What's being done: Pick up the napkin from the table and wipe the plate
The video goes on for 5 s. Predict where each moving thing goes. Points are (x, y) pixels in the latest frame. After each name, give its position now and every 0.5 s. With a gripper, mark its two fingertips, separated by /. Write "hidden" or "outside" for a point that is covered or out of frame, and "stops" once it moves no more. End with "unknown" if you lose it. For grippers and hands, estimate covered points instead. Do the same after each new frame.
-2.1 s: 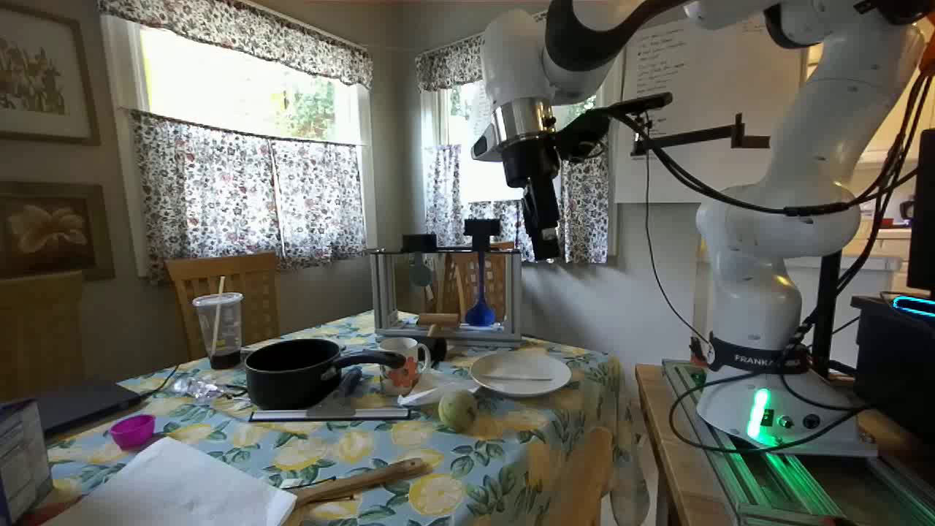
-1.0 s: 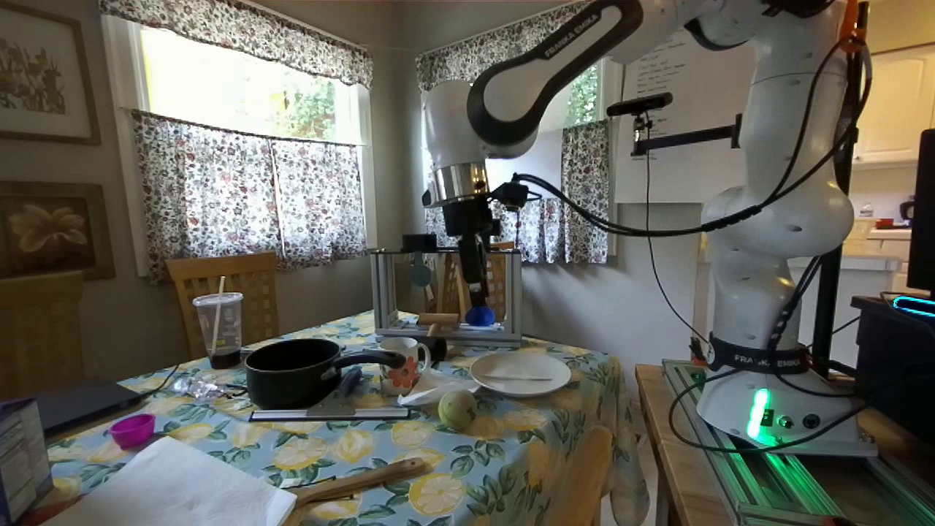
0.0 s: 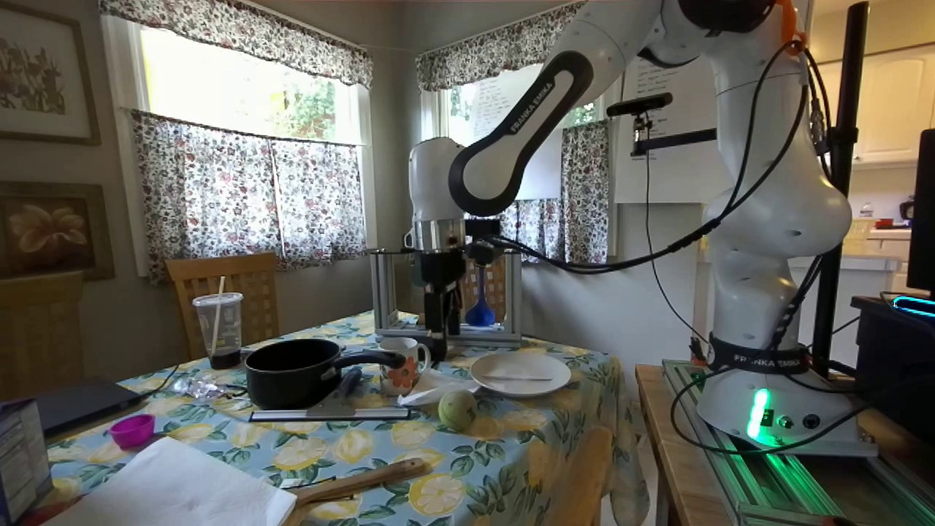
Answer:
gripper: (454, 335)/(441, 351) (446, 350)/(432, 367) (451, 369)/(435, 386) (452, 374)/(434, 388) (453, 382)/(435, 393) (456, 388)/(441, 398) (453, 397)/(446, 402) (457, 398)/(446, 407) (449, 404)/(447, 406) (443, 403)/(442, 403) (460, 374)/(460, 374)

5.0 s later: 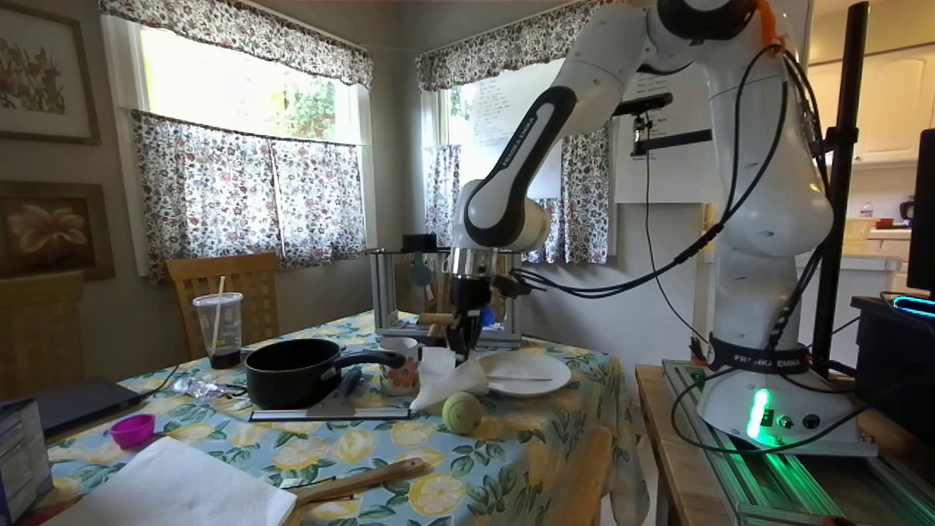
white paper napkin: (447, 378) (468, 360) (476, 326) (492, 328) (508, 330) (522, 333) (511, 349) (499, 365) (491, 375) stops
white plate: (520, 374) (520, 374) (520, 374) (520, 374) (520, 374) (520, 374) (520, 374) (519, 374) (515, 374) (503, 373) (480, 380)
gripper: (460, 374)/(460, 374) (481, 334)/(481, 334) (485, 295)/(485, 295) (521, 291)/(520, 291) (532, 289)/(532, 290) (526, 300)/(526, 300) (494, 323)/(494, 323) (482, 367)/(482, 367) (491, 388)/(491, 388) (501, 397)/(501, 397) (510, 396)/(510, 396)

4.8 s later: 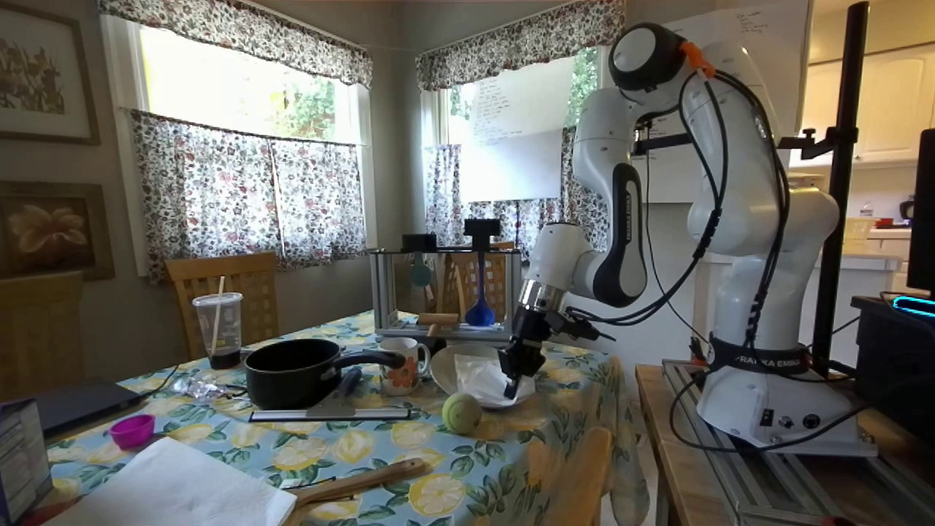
white paper napkin: (489, 380) (487, 383) (491, 381) (485, 376) (478, 372) (473, 375) (469, 380) (468, 382) (476, 383) (484, 381) (493, 380)
gripper: (509, 398)/(509, 398) (512, 394)/(512, 394) (514, 392)/(514, 392) (511, 383)/(511, 383) (481, 368)/(481, 368) (461, 369)/(461, 369) (463, 384)/(462, 384) (457, 391)/(457, 391) (460, 400)/(460, 400) (474, 405)/(473, 405) (496, 398)/(496, 398)

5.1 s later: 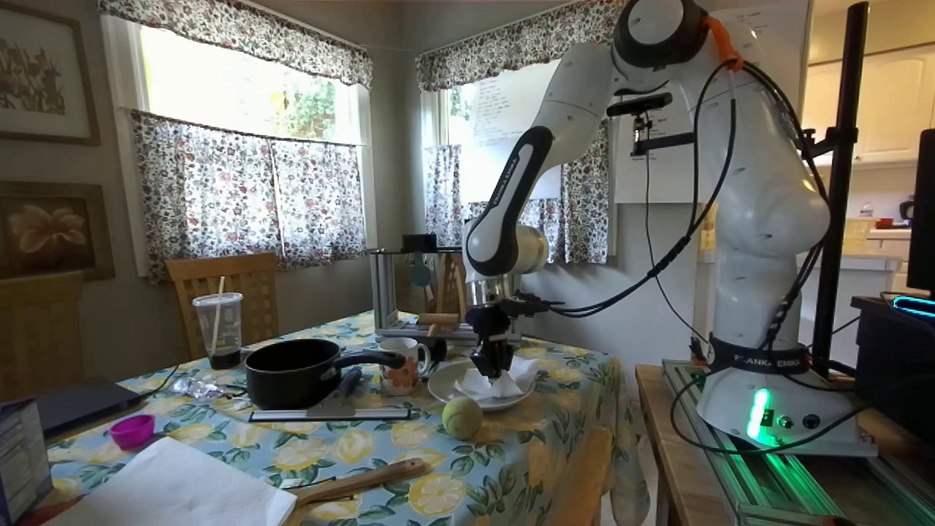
white paper napkin: (495, 380) (492, 373) (481, 373) (476, 378) (488, 381) (496, 380) (489, 374) (481, 373) (478, 377) (483, 382) (491, 381)
gripper: (498, 395)/(498, 395) (490, 383)/(490, 383) (469, 380)/(469, 380) (460, 392)/(459, 392) (480, 408)/(480, 408) (497, 398)/(497, 398) (487, 383)/(487, 383) (471, 382)/(471, 382) (463, 390)/(463, 390) (465, 406)/(465, 406) (486, 401)/(486, 401)

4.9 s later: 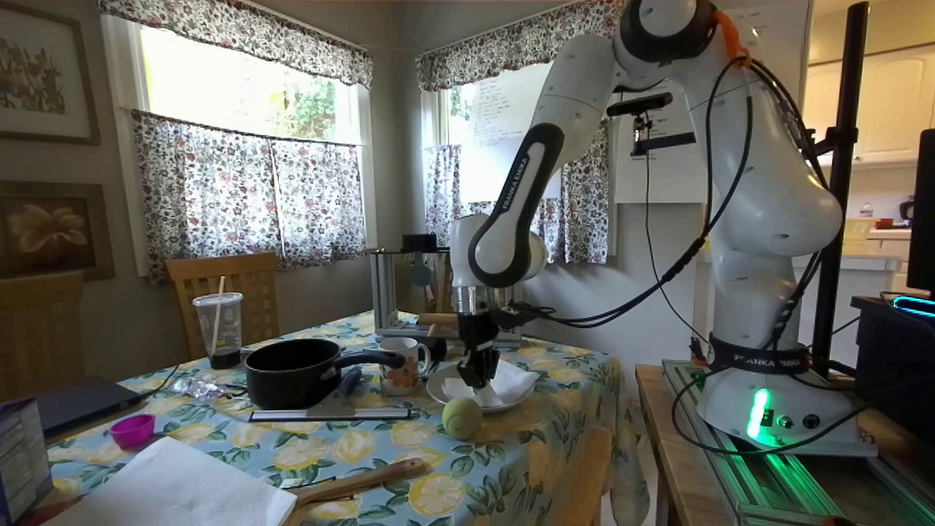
white paper napkin: (492, 383) (488, 376) (484, 368) (469, 376) (469, 384) (477, 385) (483, 375) (474, 365) (479, 345) (496, 336) (503, 343)
gripper: (482, 404)/(482, 405) (489, 393)/(489, 393) (471, 383)/(471, 383) (446, 387)/(445, 388) (443, 406)/(443, 406) (463, 406)/(463, 406) (469, 394)/(469, 395) (458, 369)/(458, 369) (485, 334)/(485, 334) (517, 321)/(517, 321) (533, 335)/(533, 335)

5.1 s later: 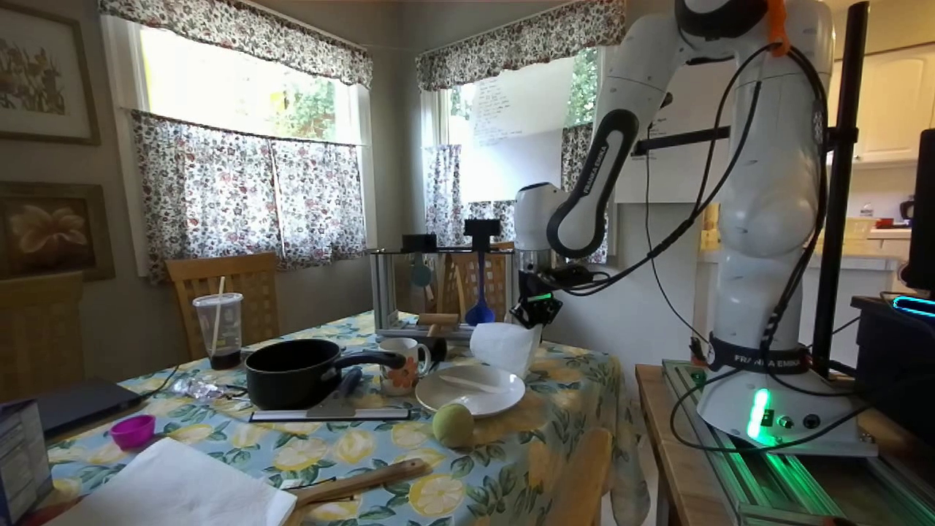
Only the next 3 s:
white paper napkin: (504, 346) (514, 350) (508, 352) (494, 347) (490, 359) (489, 367) (489, 368)
gripper: (536, 341)/(536, 341) (545, 358)/(544, 358) (547, 353)/(535, 357) (544, 317)/(516, 324) (525, 287)/(494, 293) (512, 276)/(483, 280) (518, 260)/(489, 262)

